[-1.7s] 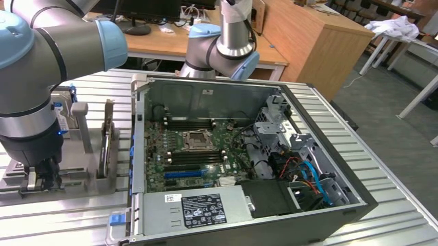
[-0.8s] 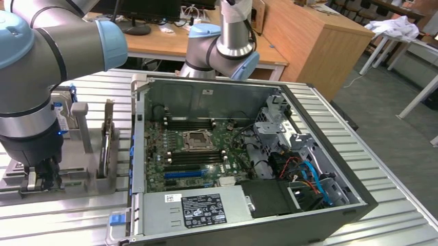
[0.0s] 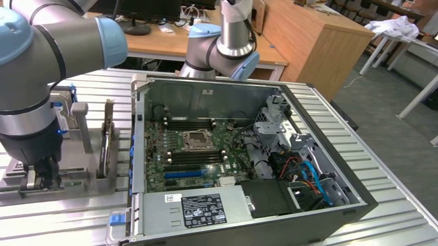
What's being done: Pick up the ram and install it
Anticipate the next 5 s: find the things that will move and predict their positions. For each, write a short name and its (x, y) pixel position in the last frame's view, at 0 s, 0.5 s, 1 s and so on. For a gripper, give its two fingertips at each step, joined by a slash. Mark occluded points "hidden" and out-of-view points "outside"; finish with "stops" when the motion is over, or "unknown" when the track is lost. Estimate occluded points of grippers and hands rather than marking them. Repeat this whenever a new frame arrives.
green RAM stick: (41, 187) (40, 186) (40, 186) (39, 185) (39, 185) (38, 185) (38, 183) (36, 180) (34, 176) (32, 173) (31, 169)
gripper: (54, 184)/(53, 185) (53, 182)/(53, 183) (52, 182)/(52, 182) (52, 182)/(52, 182) (52, 182)/(52, 183) (52, 182)/(52, 182) (51, 180)/(51, 180) (50, 176)/(50, 177) (48, 172)/(48, 173) (47, 168)/(46, 169) (45, 164)/(45, 164)

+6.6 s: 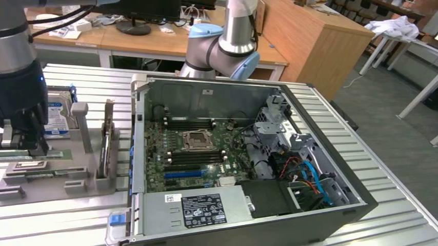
green RAM stick: (25, 156) (24, 151) (22, 147) (20, 142) (18, 137) (16, 132) (14, 128) (13, 124) (11, 120) (10, 117) (9, 115)
gripper: (40, 151)/(40, 152) (38, 146)/(38, 147) (37, 141)/(36, 142) (35, 137)/(35, 138) (33, 132)/(32, 132) (31, 127)/(31, 128) (29, 122)/(29, 123) (28, 118)/(27, 119) (26, 114)/(25, 114) (25, 110)/(24, 111) (24, 108)/(23, 108)

